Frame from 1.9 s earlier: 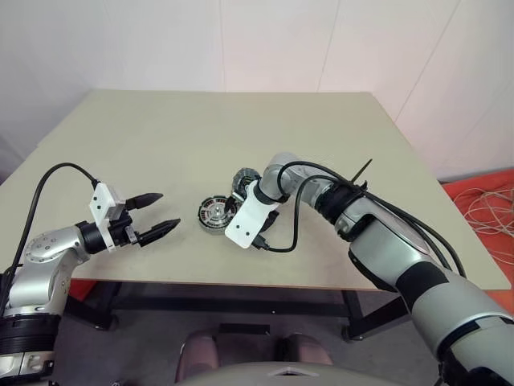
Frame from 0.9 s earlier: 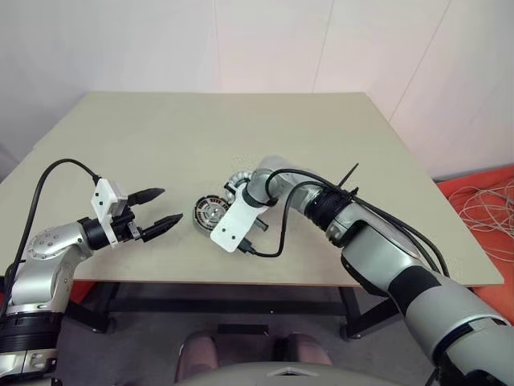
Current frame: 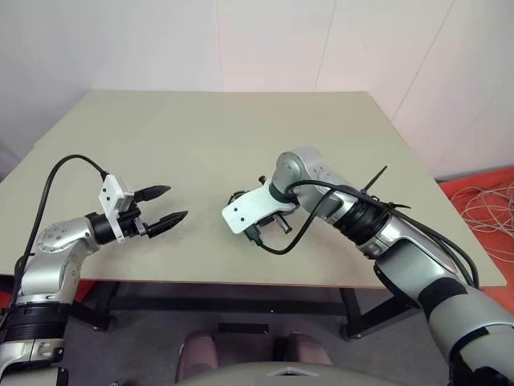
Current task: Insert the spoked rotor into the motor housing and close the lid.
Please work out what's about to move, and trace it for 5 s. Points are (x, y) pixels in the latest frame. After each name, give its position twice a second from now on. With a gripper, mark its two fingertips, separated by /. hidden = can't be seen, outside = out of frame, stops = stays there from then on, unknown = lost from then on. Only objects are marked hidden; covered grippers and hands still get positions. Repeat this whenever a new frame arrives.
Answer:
round gray motor lid: hidden hidden (275, 199) (278, 199) (279, 198) (277, 198) (260, 200) (242, 208) stops
left gripper: (171, 187)/(188, 211) (172, 187)/(189, 211) (173, 189)/(191, 212) (174, 188)/(192, 212) (174, 186)/(191, 209) (175, 187)/(192, 210) (175, 194)/(191, 218) (176, 198)/(192, 221) (177, 211)/(193, 235) (178, 216)/(193, 240) (178, 210)/(193, 234)
right gripper: (247, 214)/(252, 211) (233, 214)/(245, 207) (211, 219)/(224, 208) (253, 141)/(261, 136) (308, 153)/(321, 146) (305, 192)/(313, 185) (263, 192)/(265, 188) (239, 199)/(241, 195) (238, 196)/(243, 188) (232, 213)/(246, 191) (233, 215)/(244, 194)

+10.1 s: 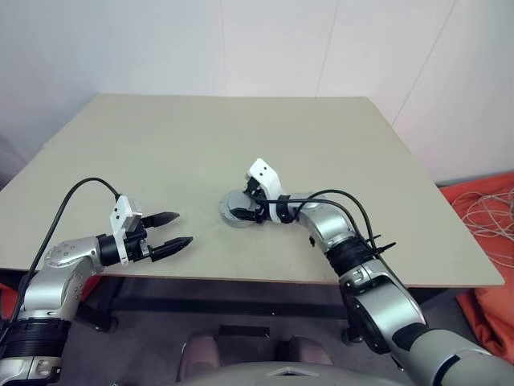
left gripper: (180, 215)/(194, 238) (180, 214)/(194, 238) (181, 213)/(194, 237) (178, 221)/(191, 245) (178, 221)/(191, 245) (179, 221)/(192, 245) (181, 219)/(194, 243) (181, 219)/(194, 243) (181, 208)/(196, 229) (203, 176)/(205, 179) (232, 189)/(232, 191)

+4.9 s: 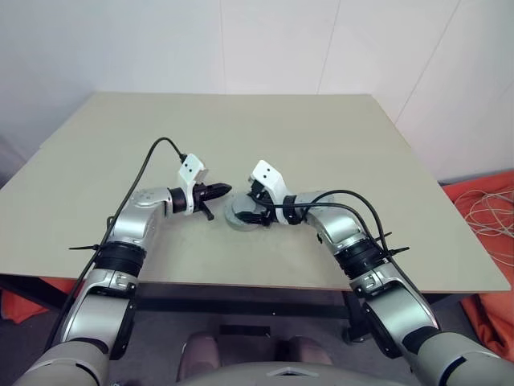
round gray motor housing: (245, 213) (245, 213) (248, 213) (250, 214) (251, 214) (249, 214) (247, 212) (247, 208) (250, 195) (243, 185) (235, 187)
round gray motor lid: (245, 209) (245, 209) (248, 210) (250, 209) (251, 209) (249, 209) (247, 208) (247, 204) (250, 189) (243, 180) (235, 183)
left gripper: (231, 186)/(232, 188) (233, 200)/(233, 203) (235, 200)/(235, 203) (239, 200)/(239, 203) (240, 199)/(240, 203) (238, 199)/(238, 203) (235, 198)/(235, 201) (202, 178)/(201, 181) (203, 180)/(207, 192) (214, 180)/(220, 199) (222, 177)/(225, 203)
right gripper: (235, 215)/(247, 194) (235, 215)/(248, 194) (234, 217)/(249, 194) (260, 205)/(267, 200) (266, 204)/(277, 217) (257, 202)/(270, 221) (257, 207)/(263, 216) (258, 205)/(262, 211) (262, 191)/(266, 199) (256, 183)/(260, 191) (249, 186)/(253, 195)

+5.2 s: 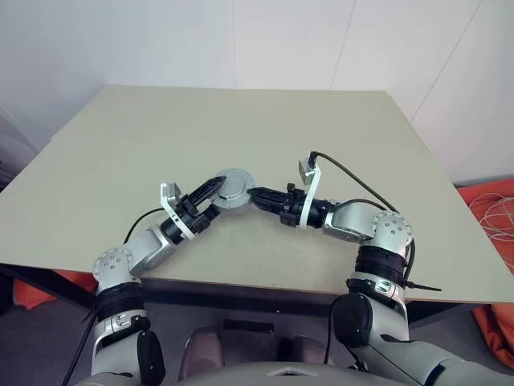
round gray motor housing: (233, 191) (228, 185) (224, 187) (172, 161) (164, 176) (157, 183) (165, 190) (165, 192) (159, 194) stops
round gray motor lid: (233, 187) (228, 181) (224, 183) (172, 158) (163, 174) (157, 181) (165, 187) (165, 189) (158, 191) stops
left gripper: (226, 176)/(226, 205) (224, 175)/(221, 200) (220, 178)/(218, 202) (166, 152)/(173, 171) (159, 166)/(166, 184) (152, 173)/(161, 189) (150, 176)/(168, 198) (148, 192)/(187, 186) (184, 169)/(210, 185) (162, 180)/(184, 200) (160, 177)/(183, 194)
right gripper: (247, 191)/(251, 199) (244, 185)/(247, 193) (249, 187)/(258, 203) (265, 186)/(268, 191) (264, 216)/(279, 190) (262, 215)/(276, 189) (263, 214)/(279, 189) (270, 214)/(286, 189) (285, 207)/(303, 183) stops

